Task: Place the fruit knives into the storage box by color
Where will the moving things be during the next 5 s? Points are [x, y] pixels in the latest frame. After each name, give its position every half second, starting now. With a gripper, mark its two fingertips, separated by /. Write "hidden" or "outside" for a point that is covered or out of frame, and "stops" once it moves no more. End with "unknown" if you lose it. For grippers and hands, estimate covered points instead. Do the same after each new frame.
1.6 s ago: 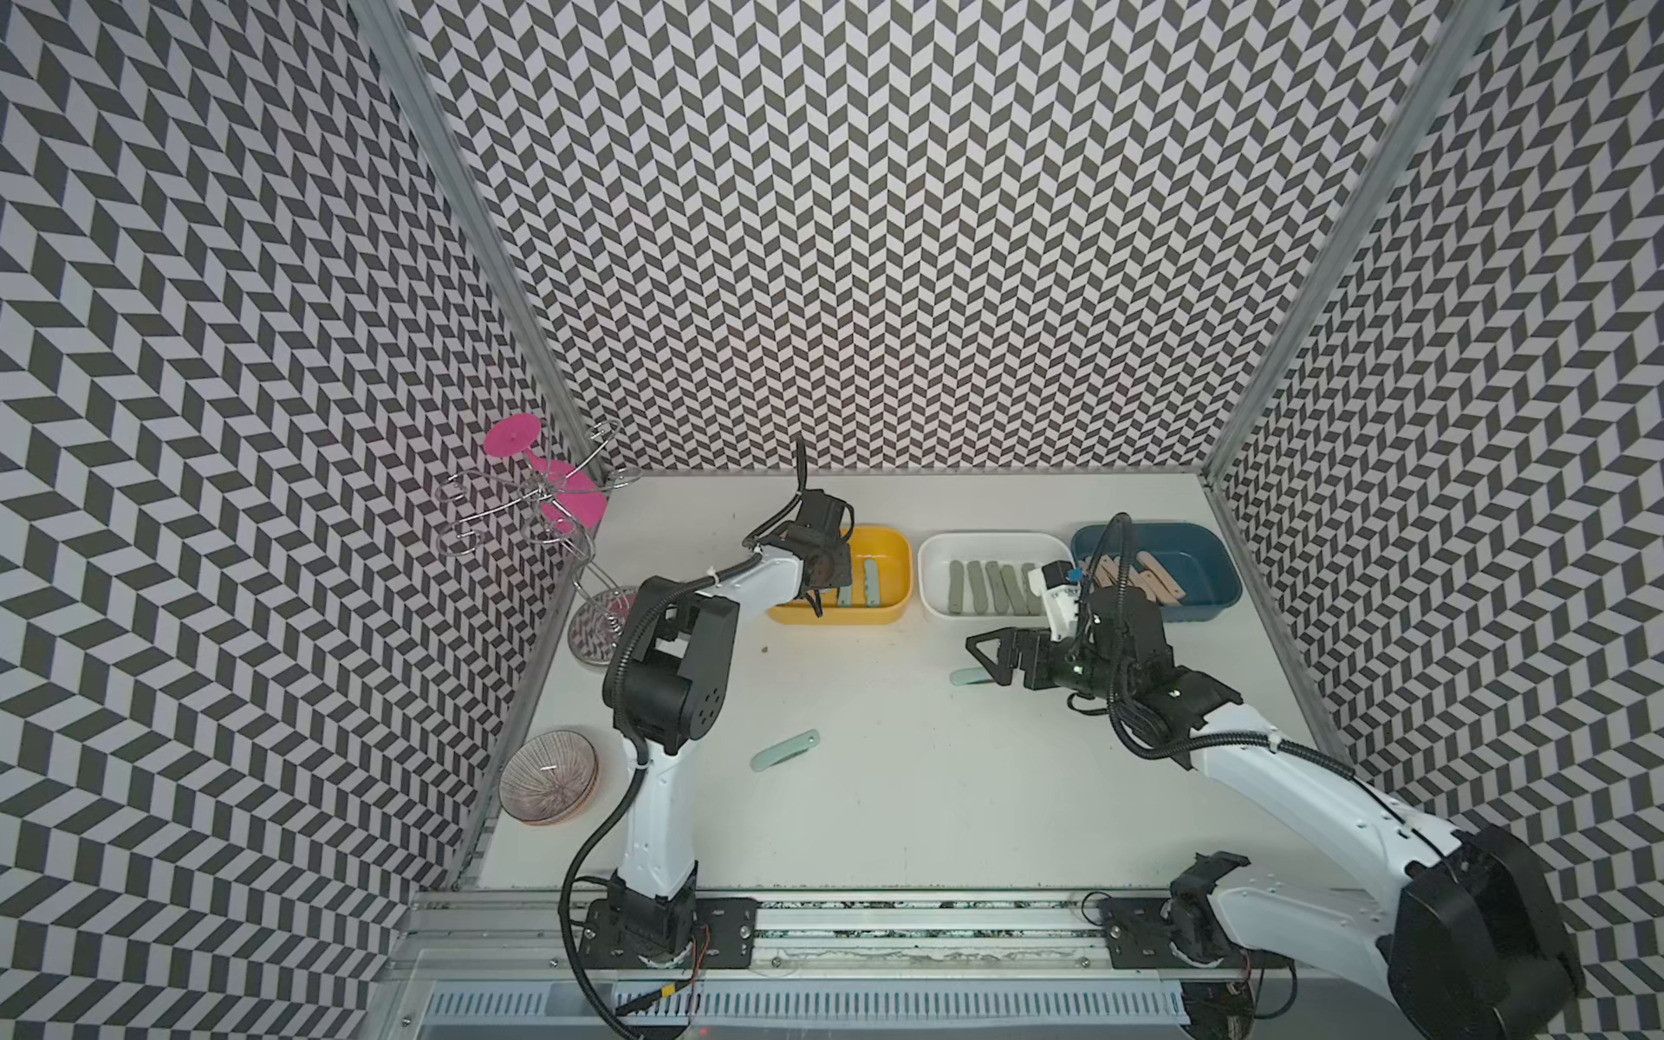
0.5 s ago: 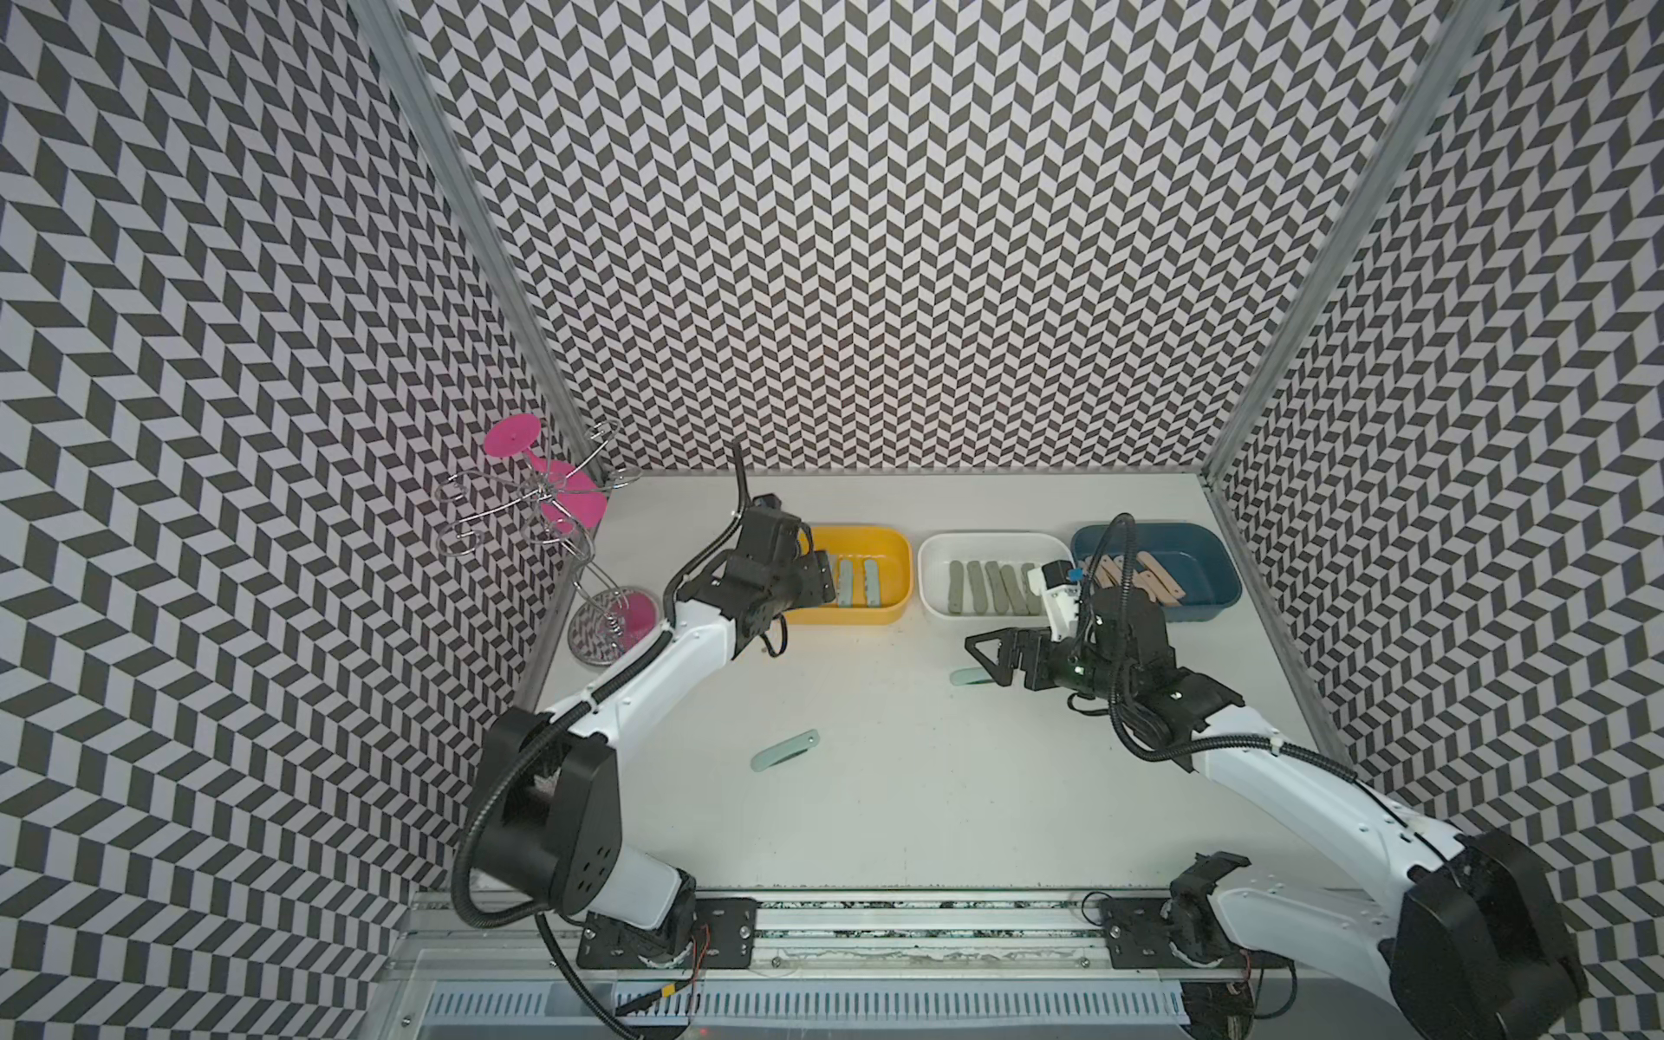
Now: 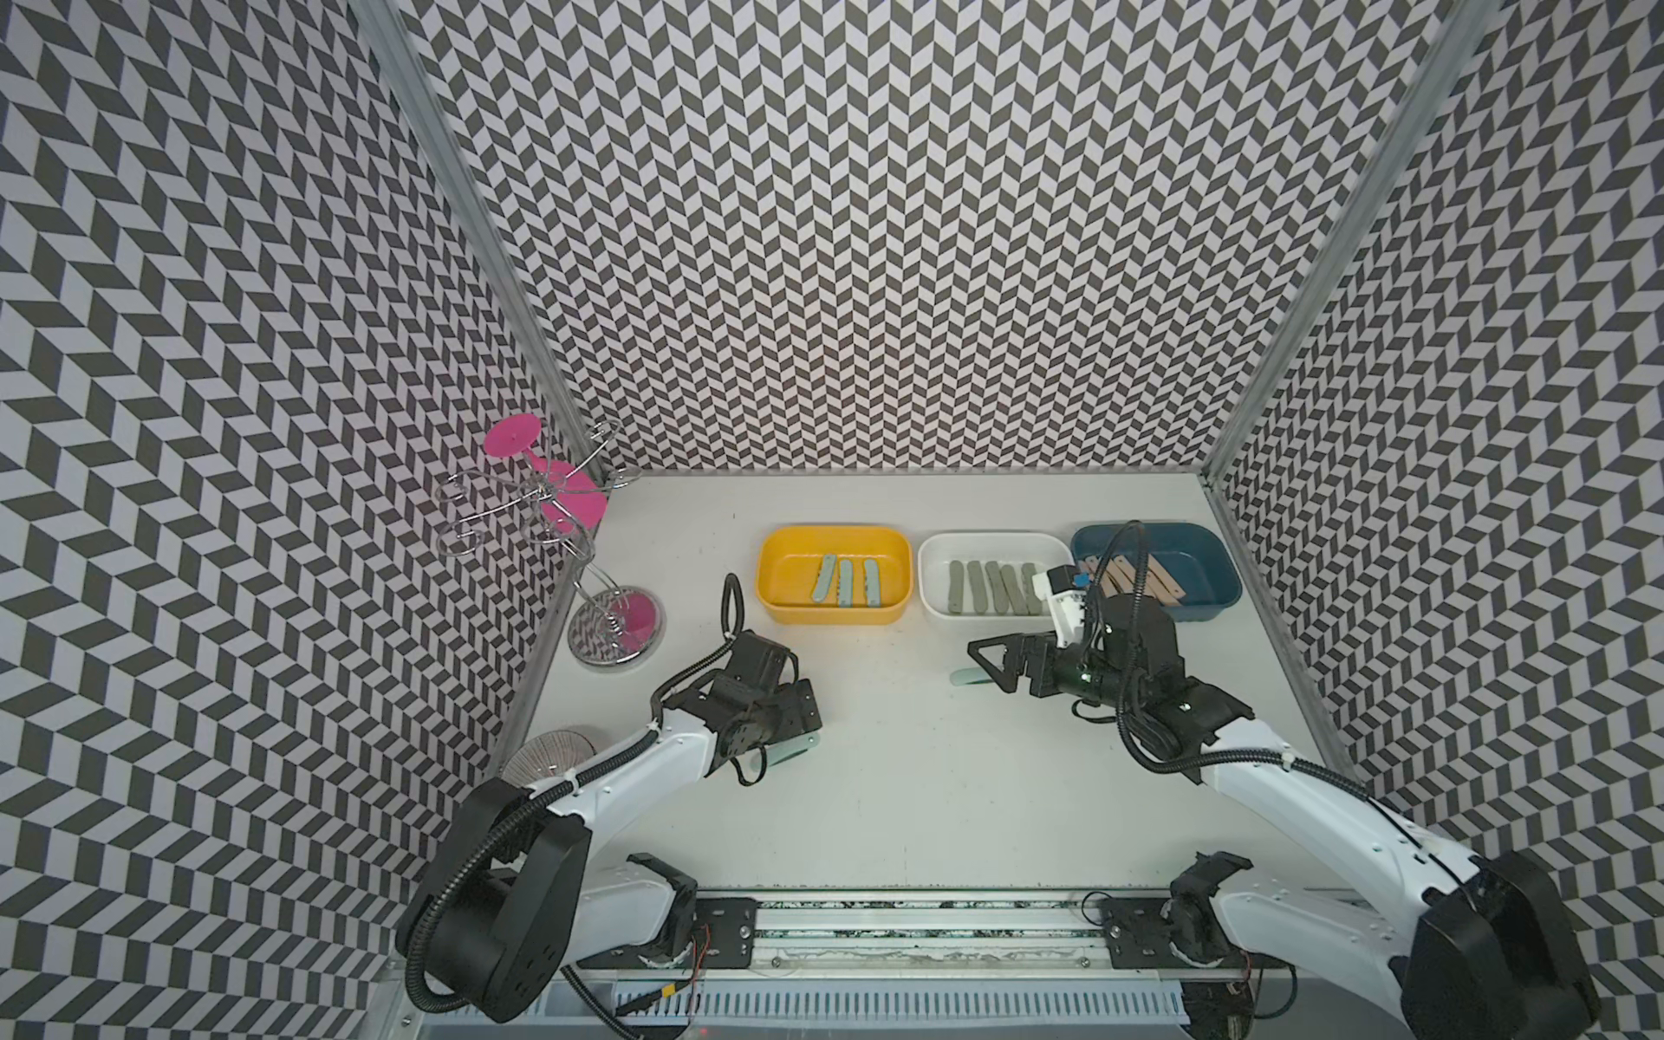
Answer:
mint green fruit knife: [785, 749] hidden hidden hidden hidden hidden hidden [813, 741] hidden [806, 577] [806, 578]
left gripper: [796, 754]/[788, 736] [826, 765]/[823, 747] [856, 777]/[855, 759] [873, 791]/[870, 773] [870, 792]/[868, 774] [876, 772]/[873, 754] [841, 766]/[840, 748] [823, 741]/[826, 724] [804, 609]/[815, 601] [800, 576]/[813, 573] [802, 579]/[817, 577]

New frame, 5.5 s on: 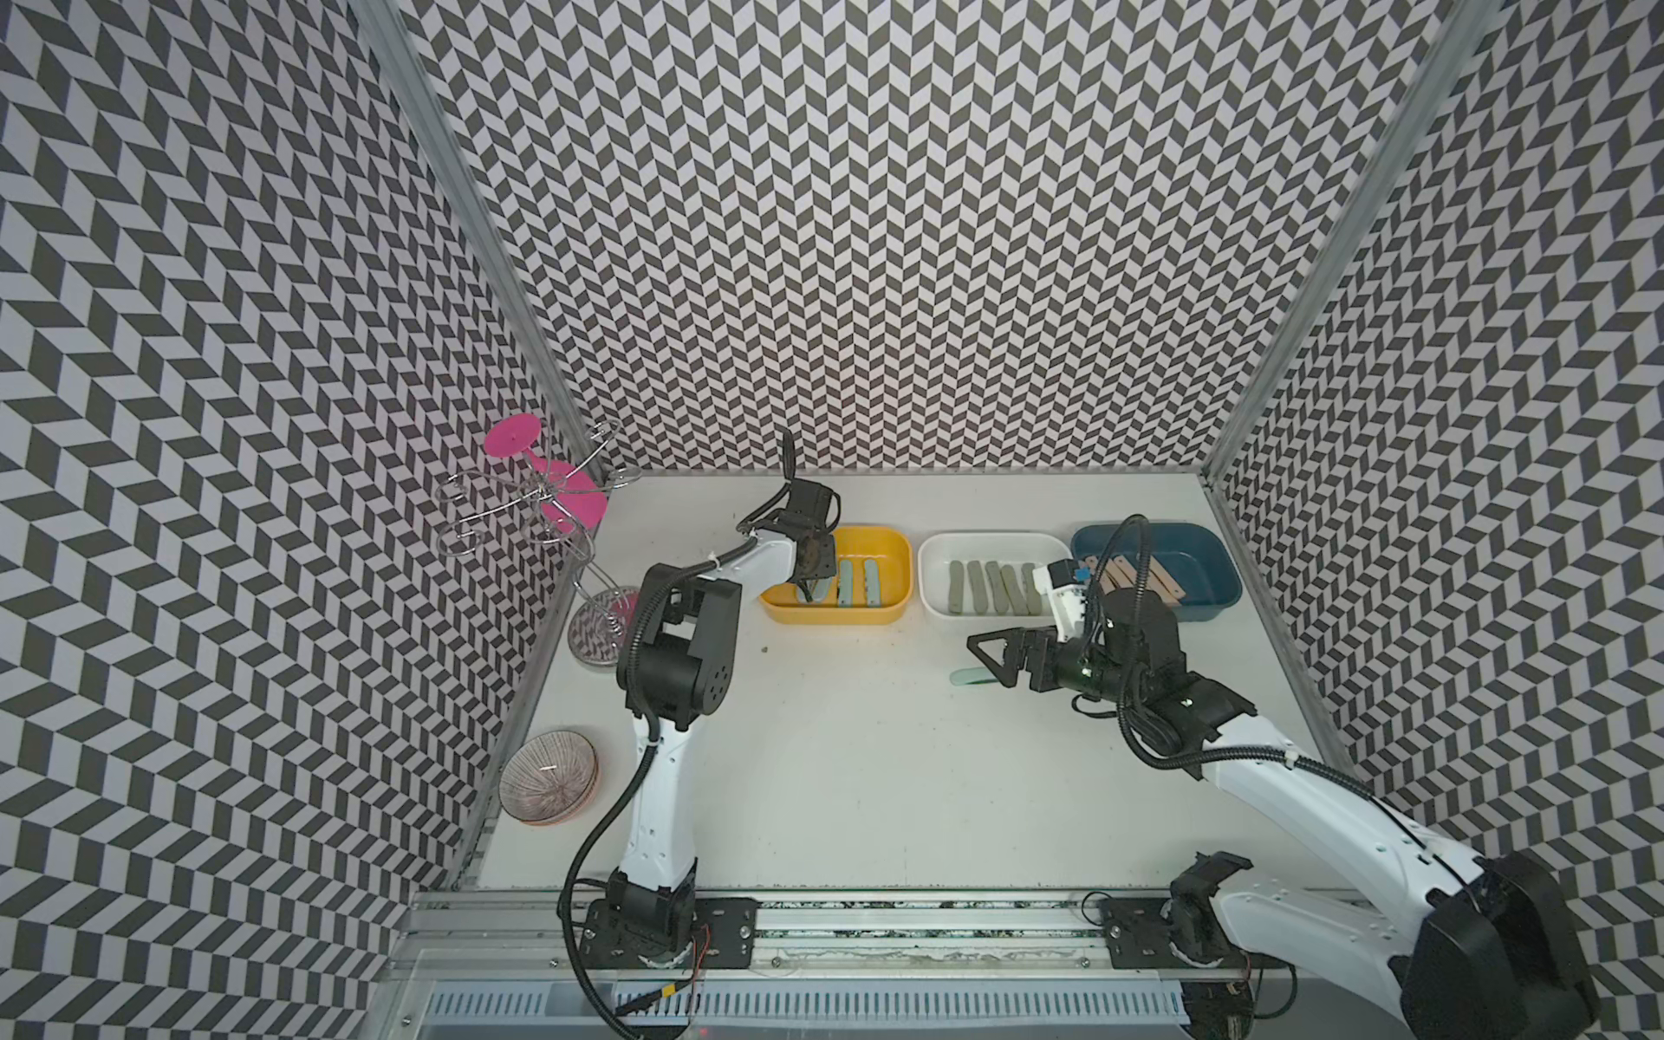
left gripper: [803, 582]/[822, 580] [875, 634]/[889, 619] [946, 686]/[956, 658] [986, 708]/[995, 677] [1002, 718]/[1013, 690] [1000, 725]/[1010, 703] [991, 724]/[998, 706] [942, 695]/[951, 679] [855, 634]/[866, 623] [788, 587]/[802, 583] [782, 585]/[798, 583]
right gripper: [967, 640]/[1006, 686] [988, 632]/[1024, 679] [1008, 624]/[1041, 671] [1021, 625]/[1053, 673] [1028, 628]/[1062, 679] [1030, 627]/[1063, 681] [1030, 628]/[1063, 681] [1019, 628]/[1056, 678] [941, 623]/[985, 666] [855, 624]/[903, 658] [844, 630]/[889, 663]

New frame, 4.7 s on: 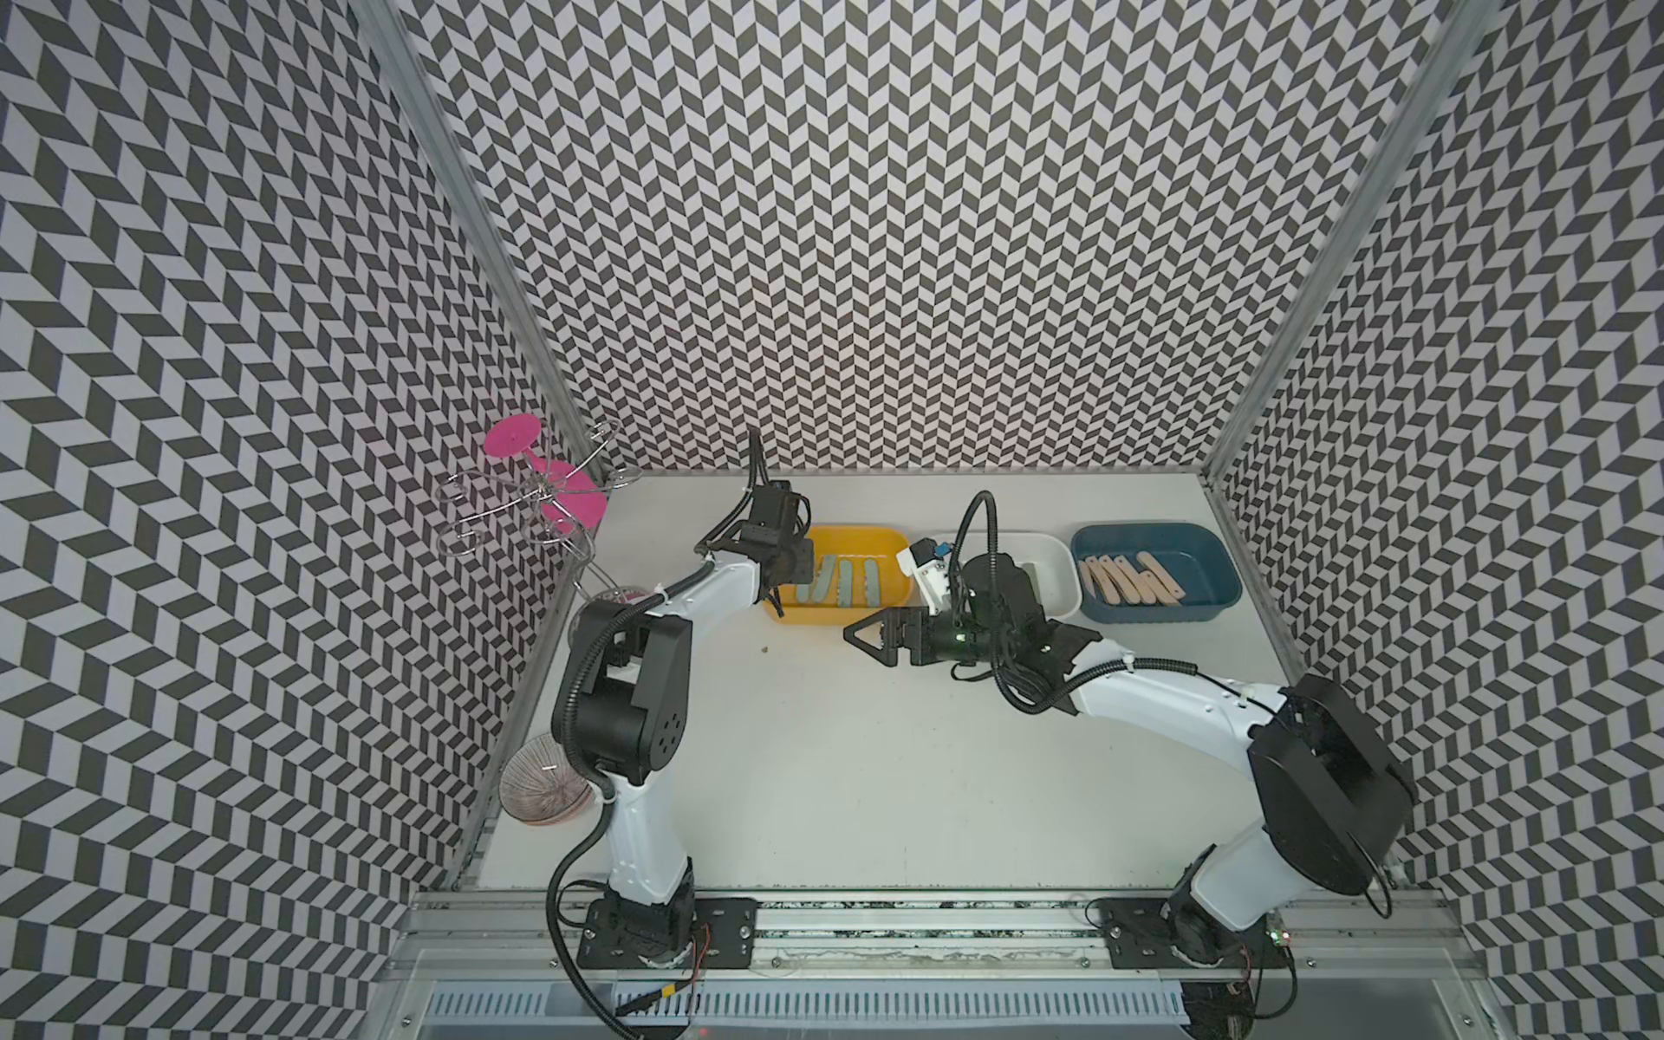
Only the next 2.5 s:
left gripper: [785, 582]/[801, 580] [780, 588]/[796, 585] [779, 587]/[794, 576] [784, 583]/[778, 542] [740, 617]/[716, 556] [738, 647]/[720, 590]
right gripper: [842, 632]/[889, 663] [845, 629]/[889, 663] [886, 615]/[922, 650] [1031, 571]/[1036, 611] [1109, 582]/[1093, 631] [1112, 605]/[1095, 656]

